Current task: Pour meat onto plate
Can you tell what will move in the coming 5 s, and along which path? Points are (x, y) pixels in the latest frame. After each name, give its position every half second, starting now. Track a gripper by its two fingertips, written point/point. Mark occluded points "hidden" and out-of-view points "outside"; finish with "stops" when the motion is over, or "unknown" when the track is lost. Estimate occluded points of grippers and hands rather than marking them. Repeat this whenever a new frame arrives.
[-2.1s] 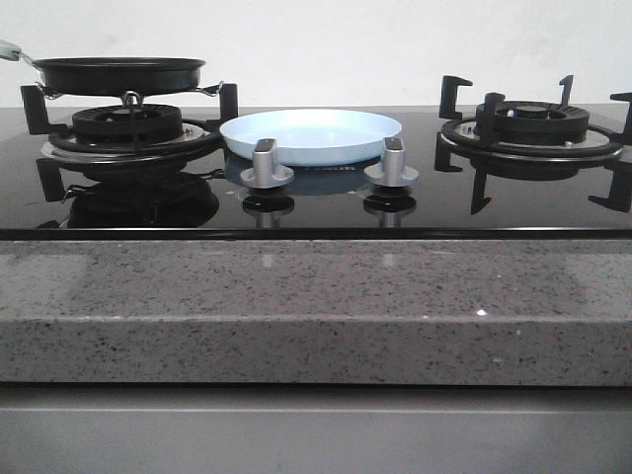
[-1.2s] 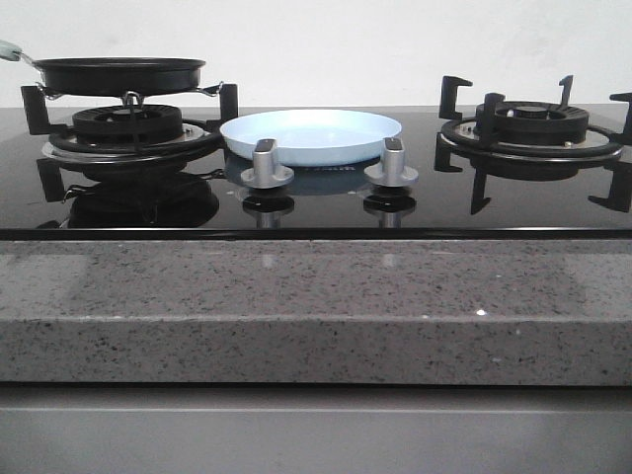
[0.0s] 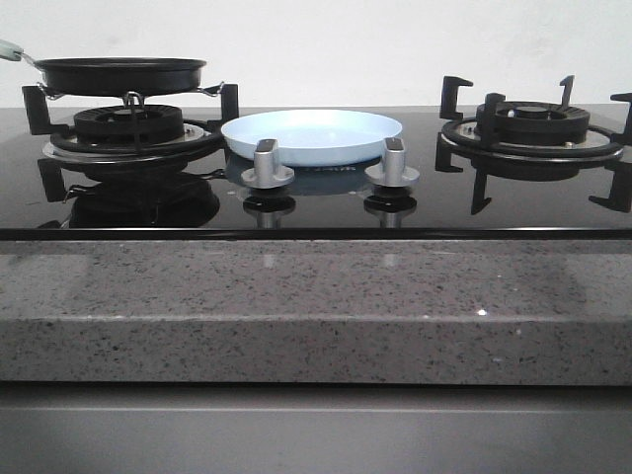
right gripper: outside outside outside outside outside outside (396, 14)/(477, 43) (371, 80)/(444, 107) (369, 111)/(421, 129) (377, 128)/(404, 134) (385, 131)/(398, 135)

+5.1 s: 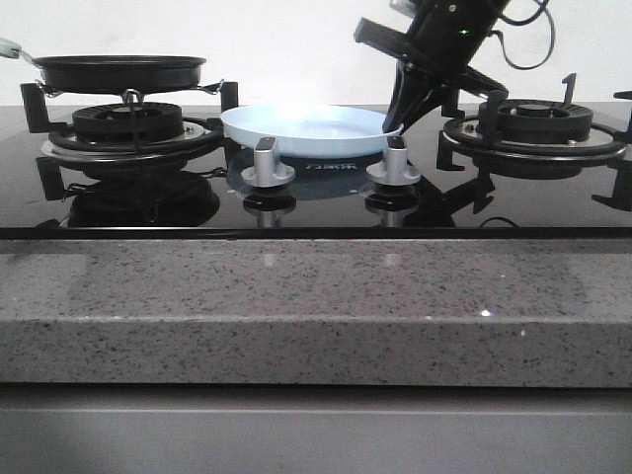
light blue plate: (312, 130) (349, 22) (344, 54) (339, 85) (337, 96) stops
right gripper: (386, 131)/(397, 135) (428, 27)/(440, 32) (433, 54)/(445, 59) (438, 81)/(449, 86) (440, 91)/(450, 96) stops

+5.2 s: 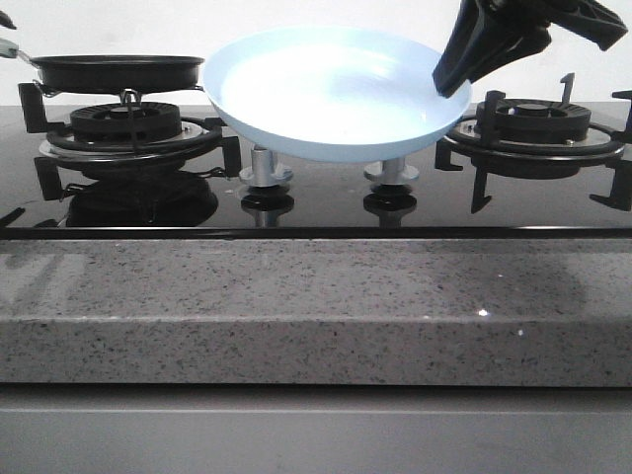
black frying pan: (118, 75) (118, 74) (106, 67) (124, 55) (191, 34) (258, 13) (301, 2) (318, 14) (307, 11) (319, 6) (324, 7)
brown meat pieces: hidden hidden hidden hidden hidden hidden (324, 2) (318, 23) (302, 27) (313, 24) (326, 43)

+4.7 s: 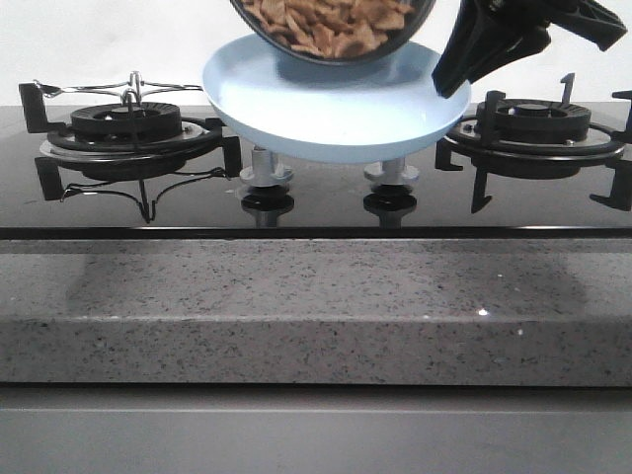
black frying pan: (332, 4) (318, 10) (320, 6) (322, 3) (321, 2) hidden hidden hidden (119, 54) (121, 68) (124, 74)
brown meat pieces: (327, 22) (325, 59) (332, 83) (337, 100) (338, 106) stops
left gripper: outside outside outside outside outside outside outside outside (14, 14)/(4, 36) (18, 29)/(7, 50) (22, 30)/(6, 66)

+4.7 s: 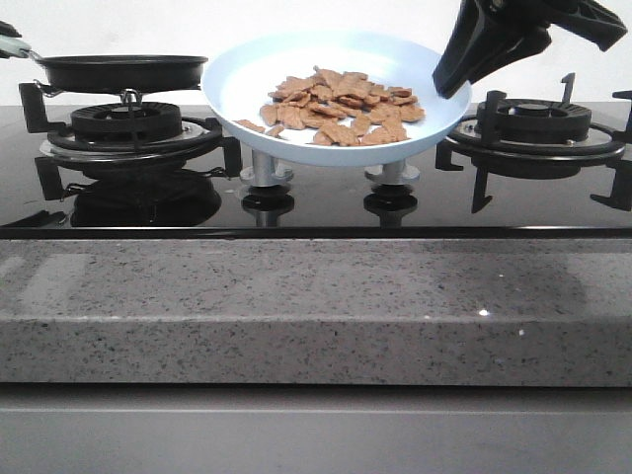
light blue plate: (337, 98) (337, 98) (337, 98) (337, 98) (336, 98) (336, 98) (336, 98) (336, 98) (335, 91) (328, 53) (328, 87)
brown meat pieces: (338, 108) (338, 108) (338, 108) (338, 108) (337, 108) (337, 108) (338, 108) (338, 108) (337, 100) (331, 61) (331, 89)
left gripper: (20, 36)/(8, 56) (24, 26)/(5, 73) (28, 18)/(3, 87) outside outside outside outside outside outside outside outside
right gripper: (439, 92)/(449, 98) (439, 92)/(449, 98) (439, 92)/(449, 98) (439, 92)/(449, 98) (439, 92)/(449, 98) (439, 92)/(449, 98) (439, 92)/(449, 98) (439, 92)/(449, 98) (437, 86)/(447, 91) (425, 52)/(435, 58) (413, 85)/(423, 90)

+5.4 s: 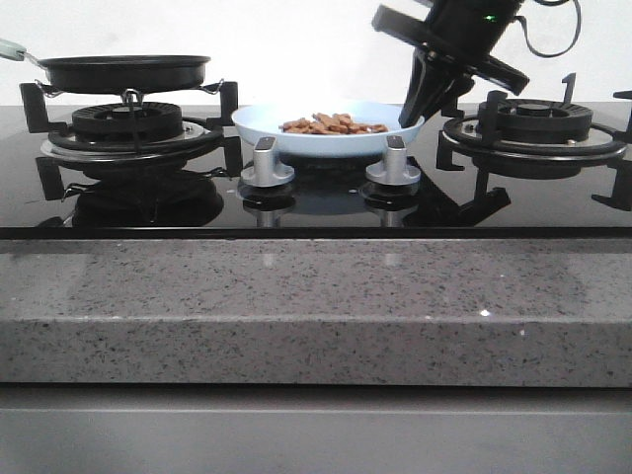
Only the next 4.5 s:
light blue plate: (329, 128) (338, 140) stops
brown meat pieces: (333, 126) (338, 139) stops
right gripper: (403, 124)/(413, 128) (411, 129)/(425, 133) (414, 74)/(446, 85) (425, 0)/(463, 16) outside outside outside outside outside outside

